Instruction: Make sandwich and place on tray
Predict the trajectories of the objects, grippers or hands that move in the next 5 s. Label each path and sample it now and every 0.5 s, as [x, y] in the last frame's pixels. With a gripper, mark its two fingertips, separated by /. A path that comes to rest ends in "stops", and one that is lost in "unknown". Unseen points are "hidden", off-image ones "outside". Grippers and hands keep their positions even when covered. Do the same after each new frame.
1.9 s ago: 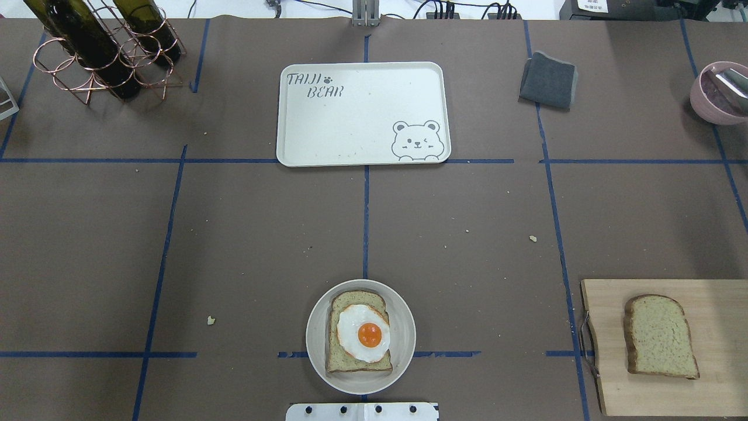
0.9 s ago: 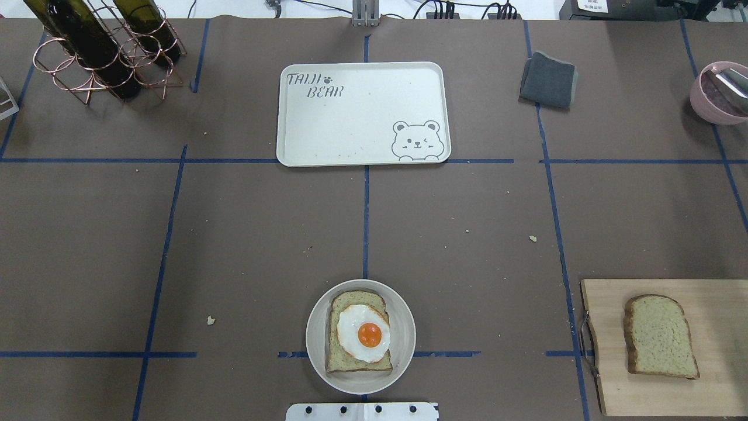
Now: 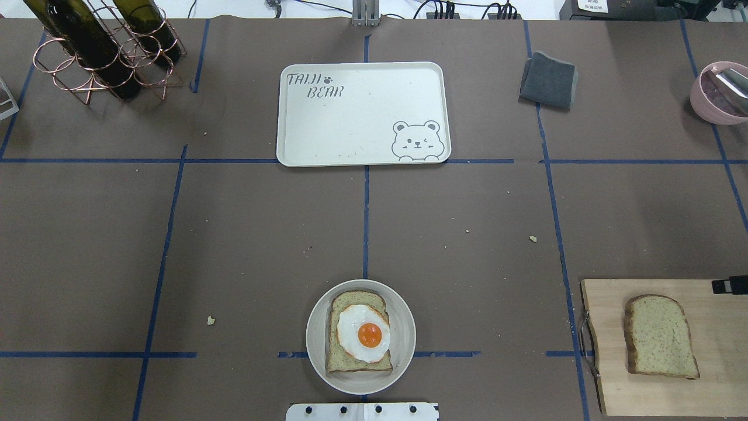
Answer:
plain bread slice: [660, 337] [660, 337] [660, 337] [660, 337] [660, 337] [661, 337] [639, 338] [580, 332] [501, 326] [427, 331] [368, 335]
robot's right gripper: [716, 287]/outside [673, 305]/[709, 306] [675, 317]/[704, 318] [675, 324]/[700, 324] [673, 331]/[695, 330] [678, 332]/[682, 332] [665, 334]/[668, 333] [609, 325]/[611, 325] [514, 309]/[516, 309] [420, 316]/[422, 316] [397, 330]/[399, 330]

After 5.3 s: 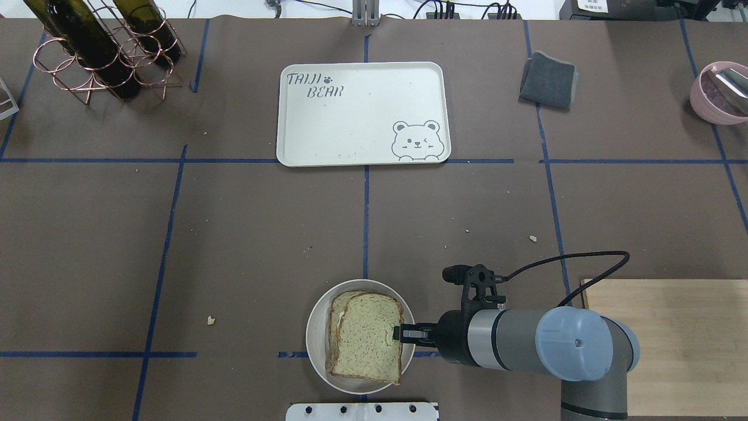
robot's left gripper: outside outside outside outside outside outside [56, 137]/[79, 163] [201, 236]/[235, 244] [285, 298]/[311, 298] [304, 317]/[324, 317] [311, 331]/[324, 331]
robot's right gripper: [396, 333]/[398, 333] [383, 331]/[385, 331] [383, 314]/[402, 316] [427, 250]/[474, 259] [559, 191]/[607, 188] outside outside outside outside stops

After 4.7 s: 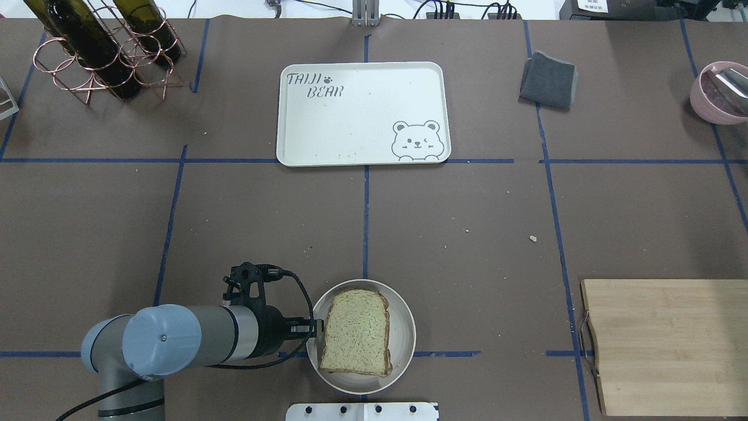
plain bread slice: [355, 333] [361, 334] [357, 313] [363, 224] [375, 120] [363, 94] [352, 102] stops
round white plate: [361, 337] [368, 337] [373, 314] [377, 224] [385, 120] [372, 94] [362, 103] stops
bread slice with fried egg: [360, 333] [366, 333] [369, 309] [374, 222] [381, 121] [370, 95] [361, 102] stops
robot's left gripper: [307, 324]/[324, 324] [316, 332]/[320, 332] [321, 319]/[322, 319] [324, 220]/[326, 220] [340, 107]/[341, 107] [327, 87]/[328, 87] [307, 86]/[325, 88] [240, 81]/[277, 92] [94, 79]/[134, 106] outside outside

